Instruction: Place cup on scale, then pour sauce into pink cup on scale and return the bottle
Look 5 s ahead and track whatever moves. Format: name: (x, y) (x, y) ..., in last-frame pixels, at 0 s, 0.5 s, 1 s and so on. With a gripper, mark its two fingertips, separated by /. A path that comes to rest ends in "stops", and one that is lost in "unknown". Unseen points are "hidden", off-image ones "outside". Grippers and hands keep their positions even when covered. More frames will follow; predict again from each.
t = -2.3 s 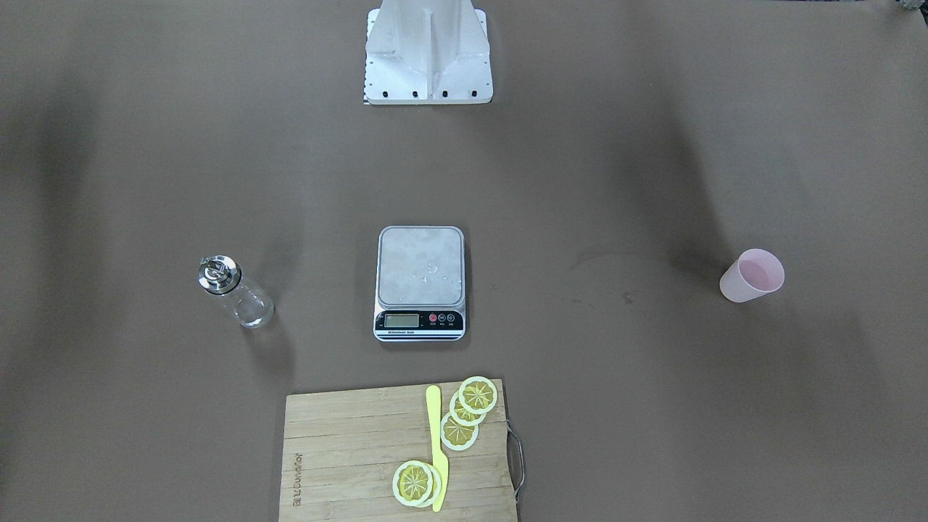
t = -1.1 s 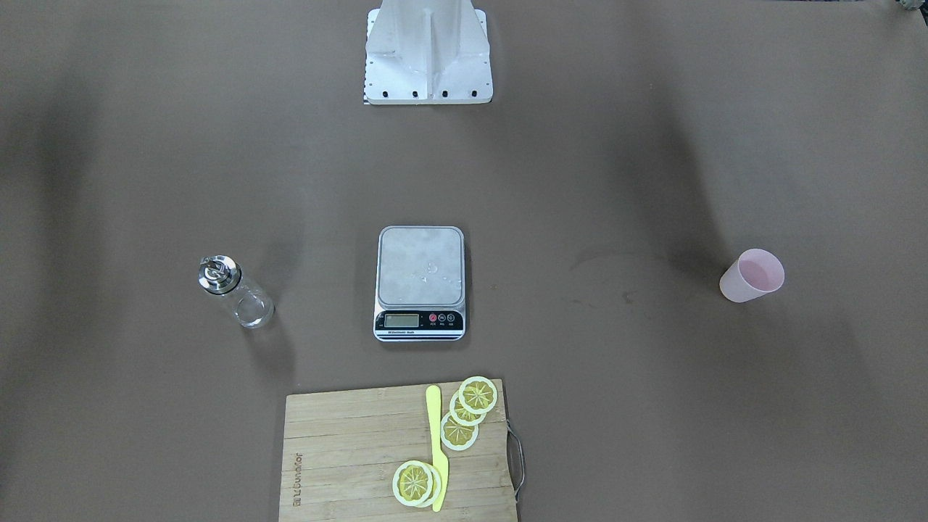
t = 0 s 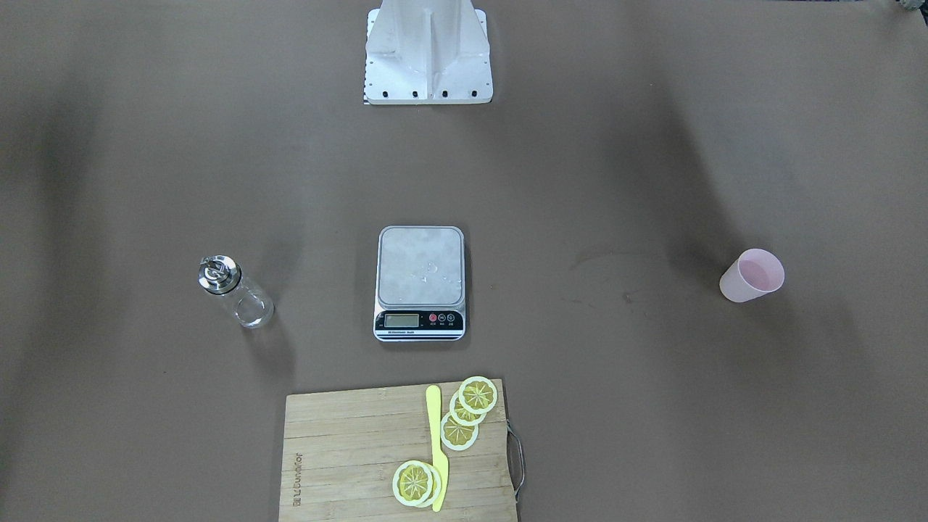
robot's right gripper: outside outside outside outside (36, 156)/outside (123, 174)/(77, 219) (179, 192)/(140, 238) (191, 208)/(156, 250) (203, 219)/(167, 263) (207, 246)/(174, 283) (202, 255)/(170, 292)

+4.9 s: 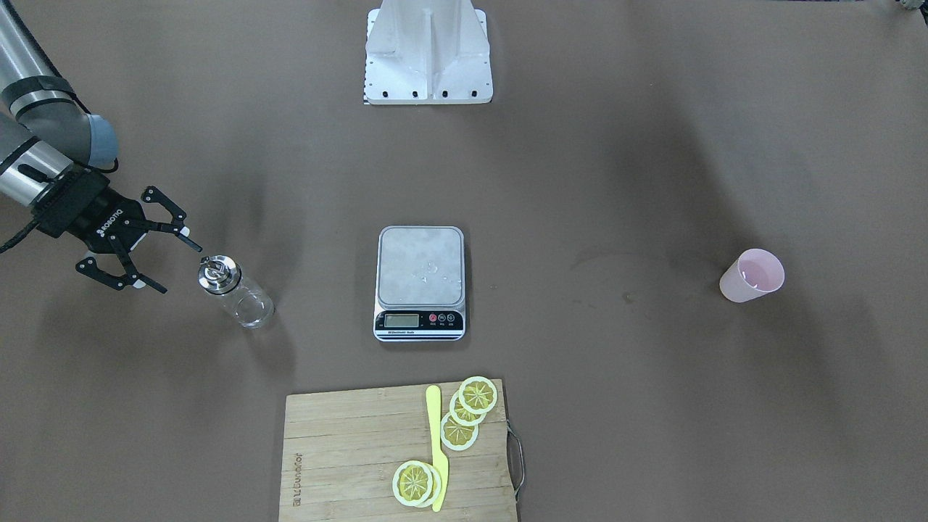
robot's right gripper: (200, 254)/(169, 290) (228, 254)/(188, 300) (237, 260)/(196, 307) (252, 263)/(211, 308) (257, 272)/(216, 316) (263, 277)/(222, 321) (265, 273)/(226, 316) (261, 276)/(223, 317) (262, 280)/(223, 321) (261, 283)/(225, 321) (263, 288)/(233, 318)

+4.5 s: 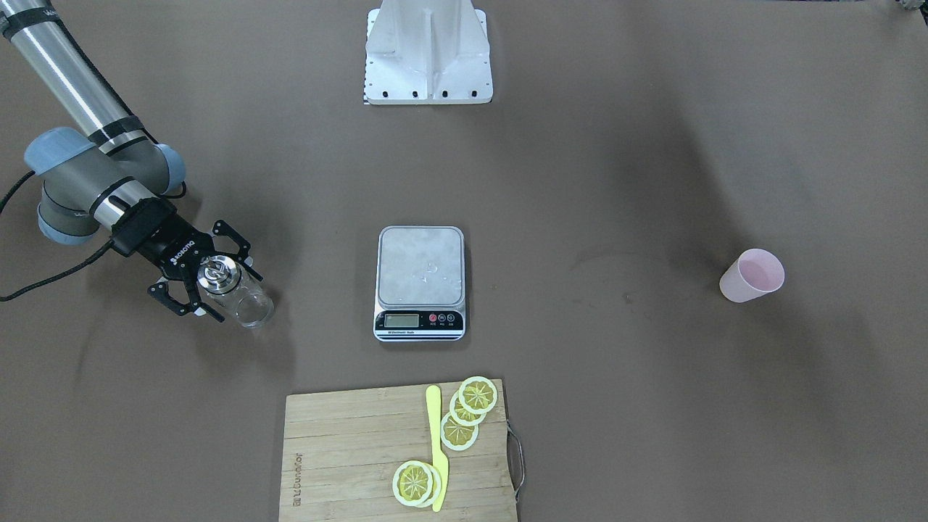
clear glass bottle with metal spout: (239, 294) (241, 293) (245, 296) (237, 295) (225, 293) (213, 290) (205, 289) (197, 288) (176, 288) (147, 288) (136, 287)
pink plastic cup: (751, 276) (751, 276) (751, 276) (751, 276) (751, 276) (751, 276) (751, 276) (751, 276) (669, 270) (544, 261) (479, 255)
robot's left gripper: outside outside outside outside outside (893, 258)/(845, 254) (817, 275)/(775, 276) (789, 277)/(765, 277) (738, 283)/(737, 283) (580, 264)/(578, 264) (462, 252)/(460, 252)
robot's right gripper: (261, 284)/(225, 321) (263, 288)/(234, 318) (267, 291)/(238, 322) (276, 290)/(244, 321) (269, 288)/(238, 319) (240, 287)/(207, 316) (221, 285)/(187, 314) (219, 284)/(186, 313) (205, 289)/(169, 318) (175, 290)/(136, 319) (159, 282)/(119, 309)

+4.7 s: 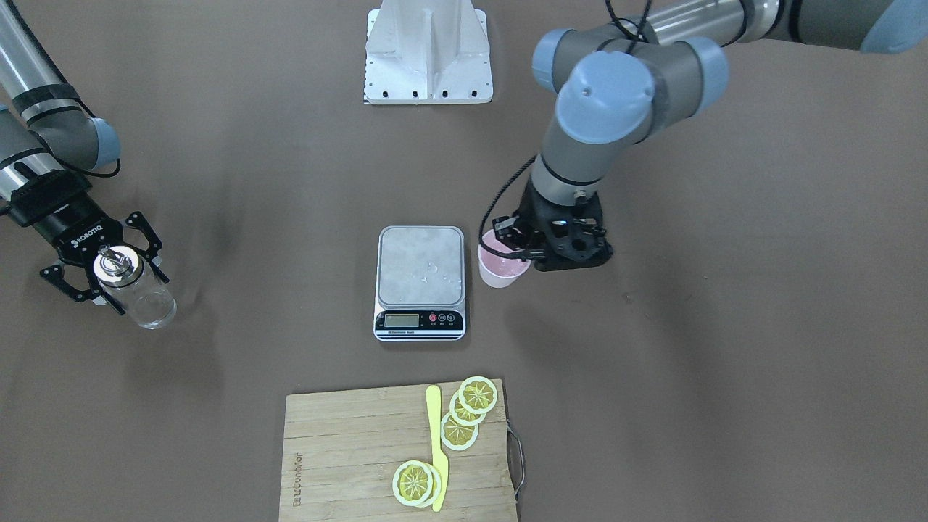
clear glass bottle with metal spout: (138, 289) (135, 287) (133, 285) (150, 274) (188, 252) (248, 232) (282, 218) (298, 207) (302, 214) (305, 222) (311, 229)
pink plastic cup: (503, 258) (468, 254) (432, 250) (413, 248) stops
robot's left gripper: (527, 257)/(525, 257) (449, 251)/(447, 251) (440, 248)/(438, 248) (479, 246)/(434, 243) (585, 241)/(529, 231) (711, 246)/(654, 232) (778, 247)/(720, 232) (787, 247)/(730, 232) (791, 246)/(733, 232) (792, 245)/(735, 231) (804, 244)/(746, 230)
robot's right gripper: (165, 286)/(126, 314) (158, 281)/(119, 308) (158, 280)/(119, 308) (163, 278)/(123, 306) (207, 255)/(168, 281) (279, 232)/(242, 253) (304, 217)/(272, 235) (314, 210)/(287, 227) (312, 212)/(288, 229) (317, 224)/(295, 240) (320, 236)/(301, 254)

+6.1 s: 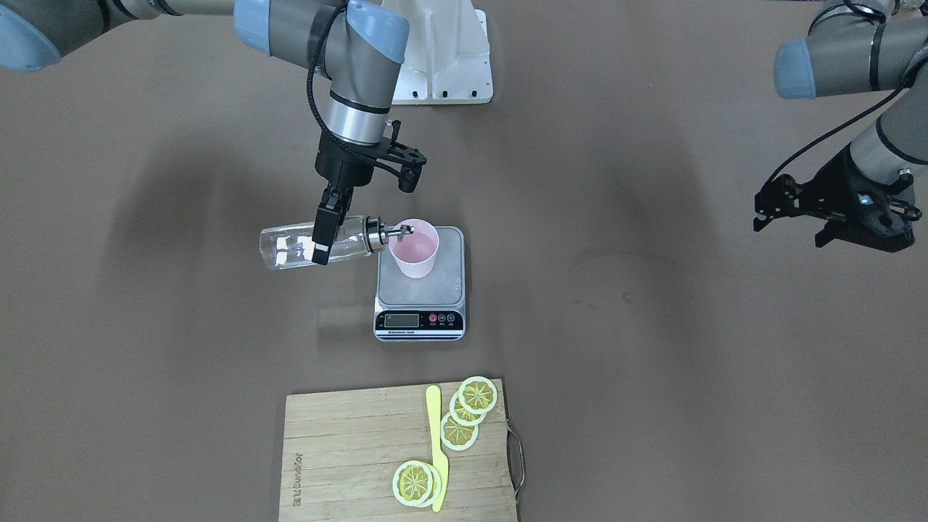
clear glass bottle with metal spout: (326, 242) (317, 241) (310, 241) (310, 243) (310, 245) (305, 242) (300, 240) (291, 239) (272, 246) (252, 253) (198, 273)
robot's right gripper: (328, 244)/(319, 264) (316, 244)/(310, 265) (308, 242)/(307, 263) (311, 245)/(314, 267) (303, 245)/(308, 268) (297, 244)/(303, 268) (297, 243)/(303, 266) (292, 241)/(292, 262) (296, 242)/(283, 261) (271, 255)/(240, 277) (213, 266)/(170, 291)

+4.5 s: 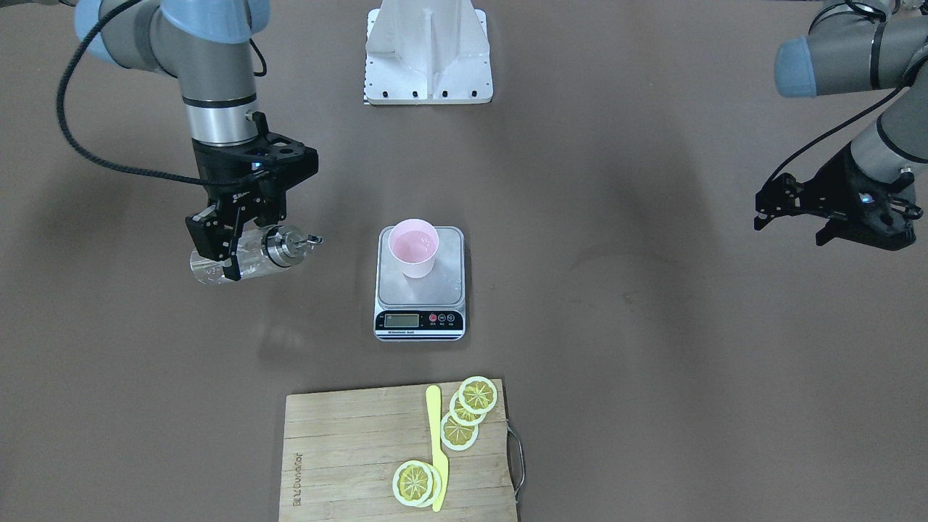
clear glass bottle with metal spout: (251, 254) (195, 273) (141, 286) (90, 282) (74, 280) (63, 280) (52, 279) stops
robot's right gripper: (269, 256)/(238, 278) (211, 267)/(167, 292) (174, 292)/(132, 318) (121, 282)/(79, 307) (91, 284)/(49, 308) (80, 279)/(39, 303) (74, 277)/(34, 301) (75, 276)/(34, 301) (76, 276)/(36, 301) (79, 275)/(39, 299) (82, 275)/(43, 299)

